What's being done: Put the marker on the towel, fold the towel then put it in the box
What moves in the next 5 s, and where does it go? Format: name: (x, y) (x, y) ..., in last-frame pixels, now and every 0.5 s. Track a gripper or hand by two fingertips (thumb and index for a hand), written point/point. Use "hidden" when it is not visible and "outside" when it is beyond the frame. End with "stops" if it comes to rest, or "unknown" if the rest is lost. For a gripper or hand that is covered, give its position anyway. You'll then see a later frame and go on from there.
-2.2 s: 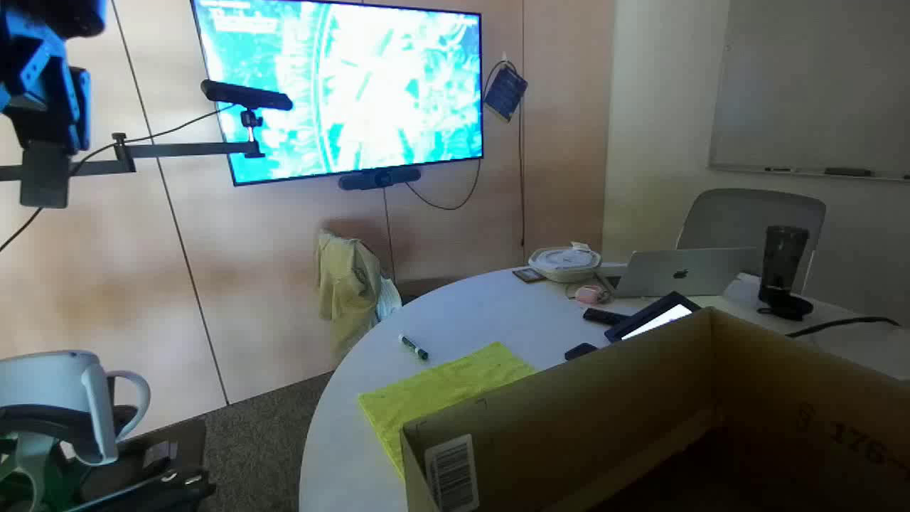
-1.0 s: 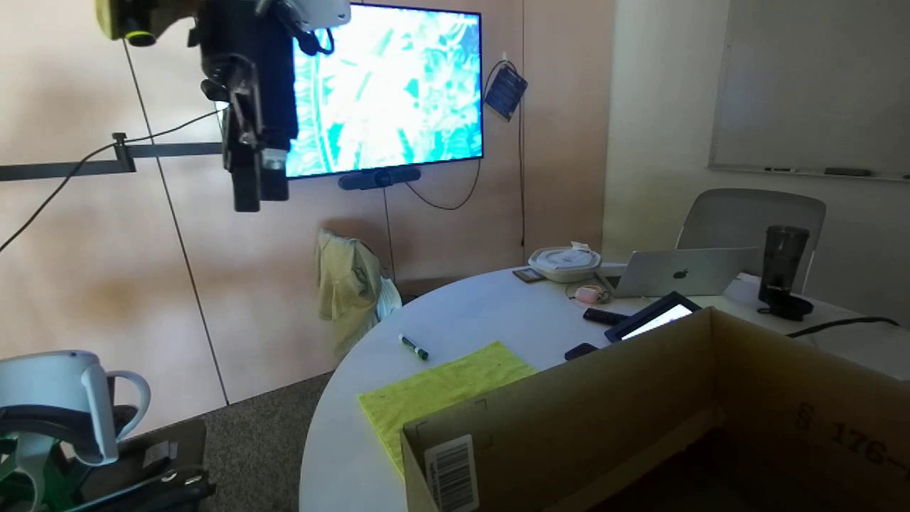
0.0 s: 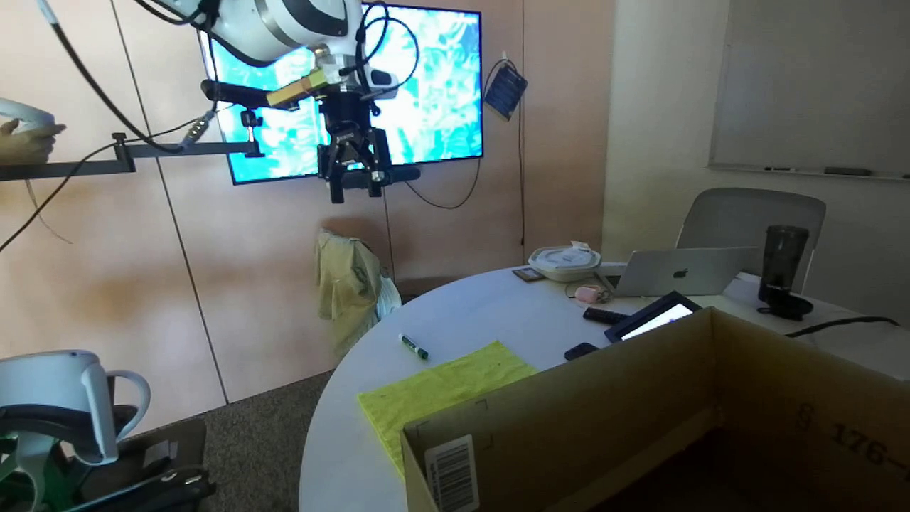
green marker: (412, 346) (412, 346) (412, 346) (412, 346) (412, 346) (412, 346) (412, 346) (412, 346) (421, 343) (422, 341) (421, 314)
human hand on the left: (18, 121)/(65, 127) (52, 175)/(90, 187) (64, 211)/(98, 222) (73, 239)/(106, 247) (82, 260)/(113, 263) (99, 278)/(126, 280) (111, 290)/(138, 293) (115, 295)/(143, 300) (99, 283)/(130, 286) (70, 251)/(99, 258) outside
gripper: (377, 196)/(342, 203) (397, 234)/(362, 238) (410, 277)/(374, 279) (419, 298)/(382, 301) (419, 313)/(384, 319) (419, 321)/(385, 328) (425, 337)/(392, 344) (433, 341)/(403, 348) (429, 342)/(419, 345) (426, 342)/(421, 344) (426, 316)/(421, 317)

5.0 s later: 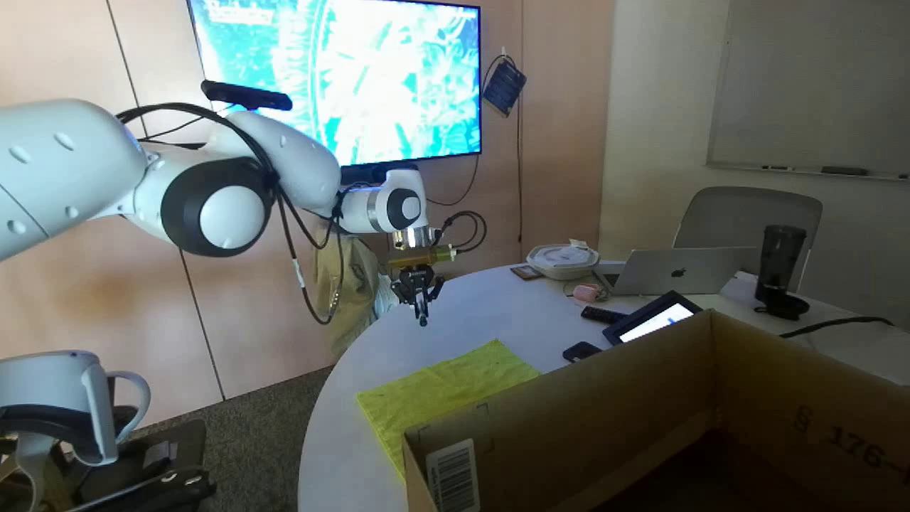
green marker: (421, 314) (408, 292) (396, 300) (395, 333) (404, 361) (419, 381) (439, 397) (455, 408) hidden hidden hidden
gripper: (426, 316)/(421, 317) (416, 294)/(410, 295) (400, 304)/(395, 303) (396, 338)/(393, 336) (404, 367)/(402, 364) (417, 389)/(415, 386) (444, 392)/(442, 389) (459, 392)/(451, 384) (460, 395)/(447, 380) (426, 416)/(419, 396) (374, 461)/(386, 428)

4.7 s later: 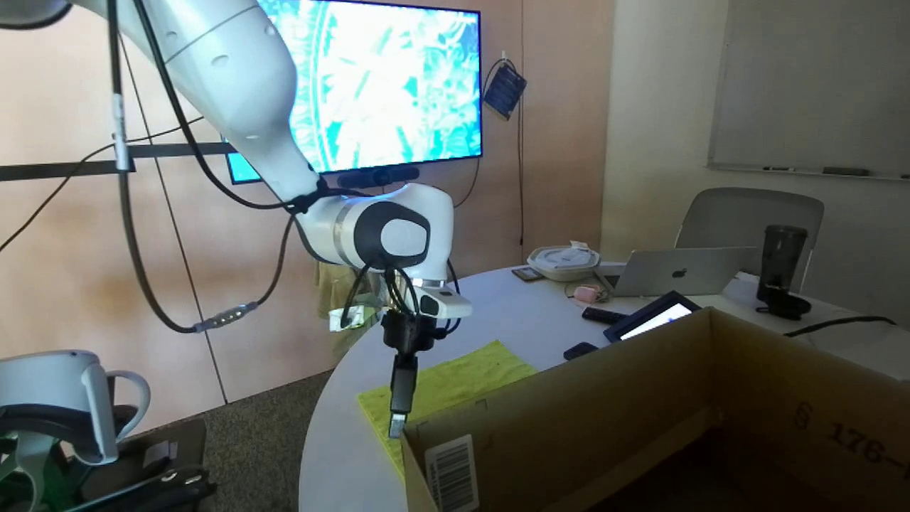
gripper: (400, 434)/(401, 408) (358, 482)/(376, 442) (349, 500)/(376, 455) (370, 494)/(398, 450) (404, 488)/(427, 447) (417, 511)/(440, 470) outside/(446, 481) outside/(431, 507) outside/(429, 508) (425, 488)/(427, 483) (423, 465)/(425, 459)

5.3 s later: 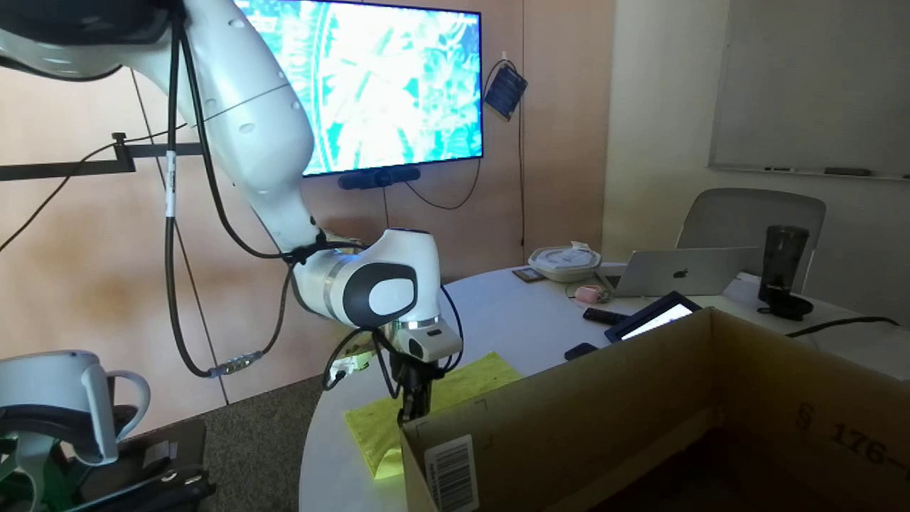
gripper: (417, 451)/(419, 446) (408, 410)/(408, 406) (395, 394)/(393, 385) (369, 392)/(350, 374) (362, 400)/(329, 390) (372, 412)/(337, 405) (376, 422)/(341, 414) (382, 424)/(348, 415) (379, 426)/(360, 421) (377, 428)/(373, 426) (393, 415)/(388, 413)

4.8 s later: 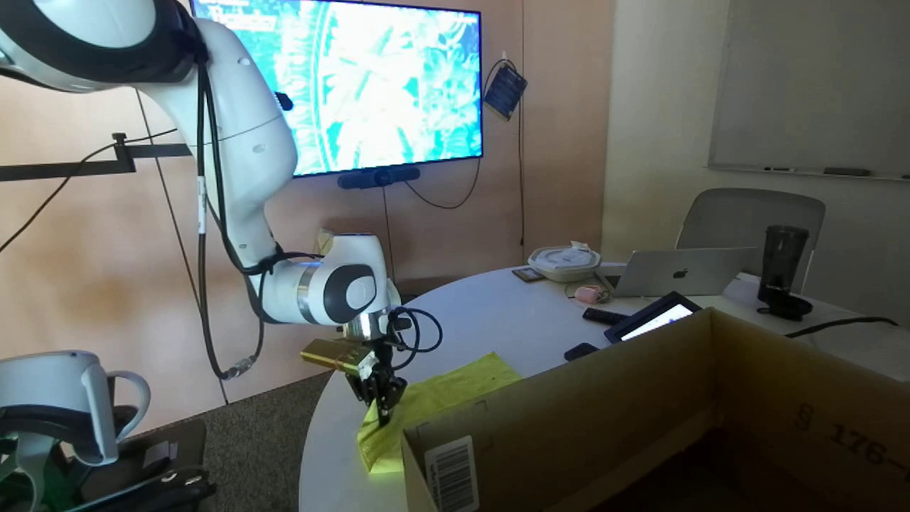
human hand on the left: outside outside outside outside (14, 253)/(26, 271) (58, 251)/(74, 267) (101, 250)/(122, 263) (135, 249)/(157, 261) (141, 255)/(164, 266) outside outside
human hand on the right: outside outside outside outside outside outside (133, 298)/(144, 300) (178, 294)/(188, 295) stops
gripper: (384, 422)/(378, 420) (409, 409)/(404, 407) (443, 408)/(439, 406) (450, 418)/(448, 416) (439, 388)/(433, 379) (420, 342)/(420, 331) (418, 333)/(426, 323) (418, 325)/(431, 315) (424, 324)/(439, 313) (426, 317)/(441, 305) (408, 296)/(419, 286)

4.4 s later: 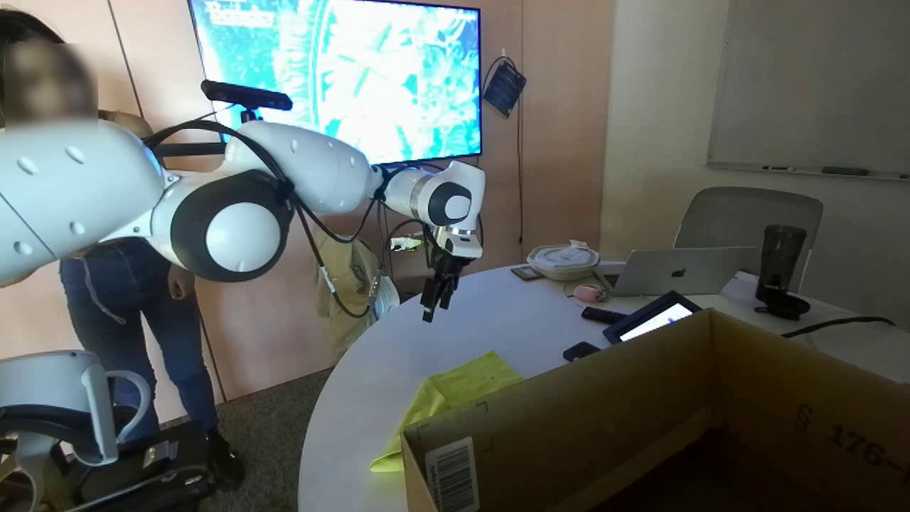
gripper: (429, 321)/(444, 309) (410, 298)/(421, 287) (408, 300)/(420, 291) (418, 324)/(436, 318) (435, 343)/(455, 334) (426, 353)/(444, 338) (408, 371)/(429, 355) (407, 387)/(429, 367) (405, 411)/(428, 386) (401, 417)/(424, 391) (369, 427)/(396, 401)

